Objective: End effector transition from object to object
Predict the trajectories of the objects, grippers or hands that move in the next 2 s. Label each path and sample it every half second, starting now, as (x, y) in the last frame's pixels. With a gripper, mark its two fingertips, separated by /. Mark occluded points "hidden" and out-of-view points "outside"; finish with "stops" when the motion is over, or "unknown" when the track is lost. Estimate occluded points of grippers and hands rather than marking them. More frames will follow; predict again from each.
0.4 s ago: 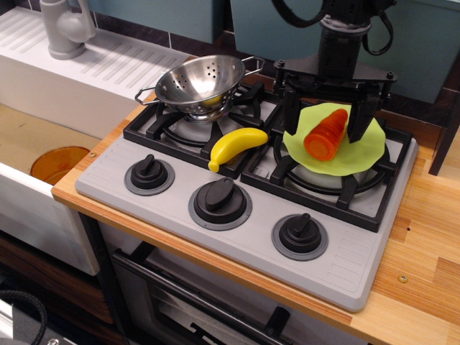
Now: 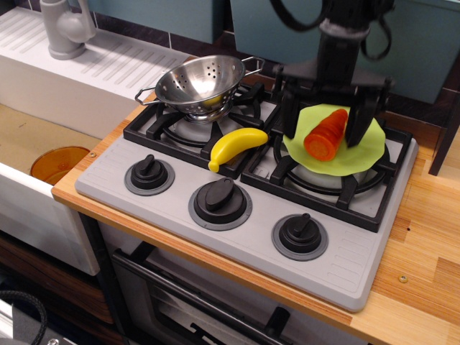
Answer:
orange toy carrot: (326, 136) (314, 131) (300, 124) (301, 125) (305, 128)
black robot gripper: (289, 138)/(351, 147) (283, 96)/(352, 107) (262, 69)/(336, 83) (234, 76)/(297, 89) (219, 102)/(276, 114)

